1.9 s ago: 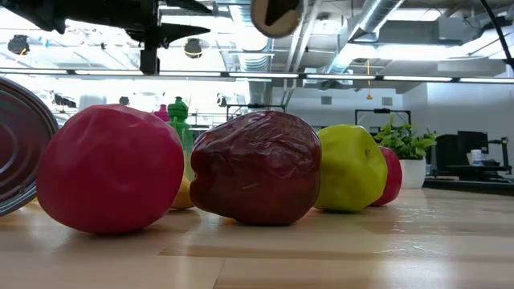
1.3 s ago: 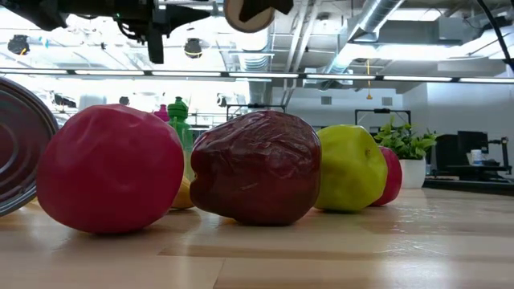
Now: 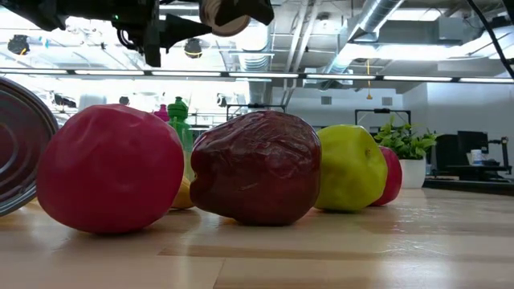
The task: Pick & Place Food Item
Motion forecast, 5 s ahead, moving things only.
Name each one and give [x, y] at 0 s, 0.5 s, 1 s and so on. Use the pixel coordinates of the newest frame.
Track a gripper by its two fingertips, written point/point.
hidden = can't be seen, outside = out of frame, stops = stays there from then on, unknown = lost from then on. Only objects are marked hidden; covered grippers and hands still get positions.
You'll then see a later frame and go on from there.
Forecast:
small blue-labelled tin can: [225, 11] [222, 9] [222, 9] [222, 9] [222, 7] [222, 13] [222, 39] [233, 62] [236, 87] [228, 101] [219, 115]
robot's left gripper: [212, 29]/[210, 1] [212, 24]/[210, 2] [212, 21]/[210, 3] [212, 21]/[211, 6] [212, 18]/[210, 4] [212, 24]/[211, 10] [211, 51]/[212, 36] [221, 73]/[223, 59] [223, 95]/[227, 81] [222, 93]/[227, 81] [208, 118]/[218, 110]
robot's right gripper: [219, 23]/[218, 15] [216, 21]/[215, 13] [216, 22]/[215, 13] [216, 23]/[215, 4] [217, 12]/outside outside outside outside outside outside outside

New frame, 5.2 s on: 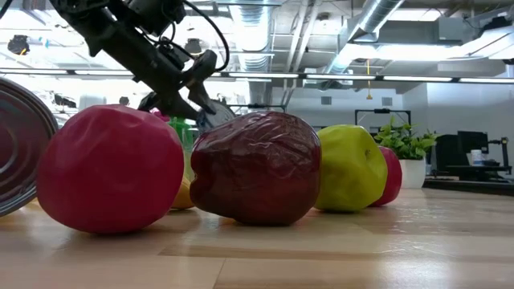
small blue-labelled tin can: [216, 121] [214, 131] [214, 148] hidden hidden hidden hidden hidden hidden hidden hidden
robot's left gripper: [204, 118]/[214, 112] [198, 122]/[207, 119] [197, 123]/[213, 118] [223, 85]/[232, 73] [202, 64]/[203, 62] [194, 54]/[194, 54] [194, 55]/[194, 55] [192, 59]/[192, 59] [179, 54]/[179, 54] [156, 60]/[156, 60] [144, 60]/[144, 60]
robot's right gripper: outside outside outside outside outside [318, 15]/[318, 15] [271, 49]/[271, 49] [256, 77]/[256, 77] [255, 81]/[255, 81] [244, 97]/[244, 97] [240, 115]/[240, 115]

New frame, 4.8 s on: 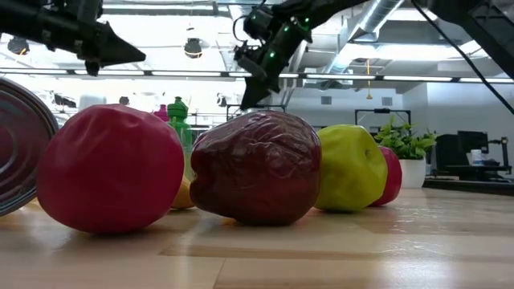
robot's left gripper: [147, 59]/[147, 59] [144, 64]/[144, 64] [144, 65]/[144, 65] [144, 65]/[144, 65] [144, 65]/[144, 65] [144, 65]/[144, 65] [144, 65]/[144, 65] [144, 65]/[144, 65] [144, 65]/[144, 65] [144, 65]/[144, 65] [148, 77]/[149, 77]
robot's right gripper: [241, 109]/[241, 109] [240, 115]/[240, 115] [249, 136]/[249, 136] [244, 134]/[244, 134] [245, 145]/[245, 145] [254, 155]/[254, 155] [238, 136]/[238, 136] [223, 127]/[223, 127] [227, 130]/[227, 130] [209, 119]/[209, 119] [230, 134]/[230, 134]

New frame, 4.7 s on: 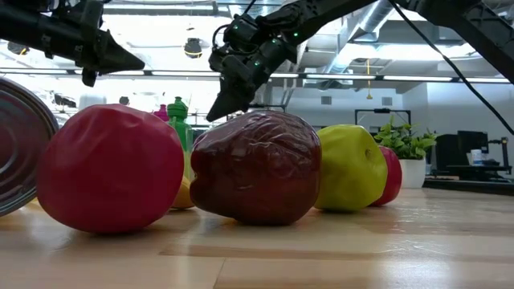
robot's left gripper: [145, 68]/[145, 68] [150, 83]/[150, 83] [152, 79]/[152, 78] stops
robot's right gripper: [209, 119]/[209, 119] [229, 139]/[229, 139] [229, 148]/[229, 148] [217, 140]/[217, 140] [217, 138]/[217, 138] [206, 130]/[206, 130] [210, 138]/[210, 138] [220, 143]/[220, 143] [214, 137]/[214, 137] [197, 148]/[197, 148] [226, 156]/[226, 156]

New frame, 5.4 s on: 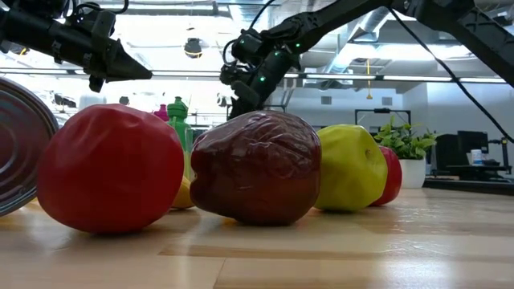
robot's left gripper: [152, 78]/[152, 78] [152, 78]/[152, 78] [152, 78]/[152, 78] [152, 78]/[152, 78] [152, 78]/[152, 78] [152, 78]/[152, 78] [152, 78]/[152, 78] [152, 78]/[152, 78] [153, 82]/[153, 82] [156, 98]/[156, 98] [156, 96]/[156, 96]
robot's right gripper: [224, 131]/[224, 131] [221, 143]/[221, 143] [213, 137]/[213, 137] [220, 124]/[220, 124] [207, 70]/[207, 70] [212, 54]/[212, 54] [216, 62]/[216, 62] [238, 80]/[238, 80] [229, 66]/[229, 66] [224, 50]/[224, 50] [222, 36]/[222, 36]

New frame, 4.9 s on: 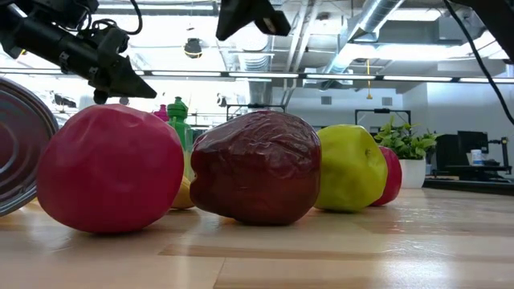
orange toy fruit: hidden hidden hidden hidden hidden hidden hidden hidden hidden [252, 74] [273, 82]
robot's right gripper: [222, 40]/[222, 40] [216, 25]/[227, 36] [194, 6]/[231, 44] [204, 29]/[240, 58] [234, 107]/[272, 119] [221, 137]/[264, 151] [225, 164]/[271, 176] [222, 169]/[262, 180] [227, 166]/[259, 177] [230, 89]/[255, 106] [259, 67]/[276, 78]

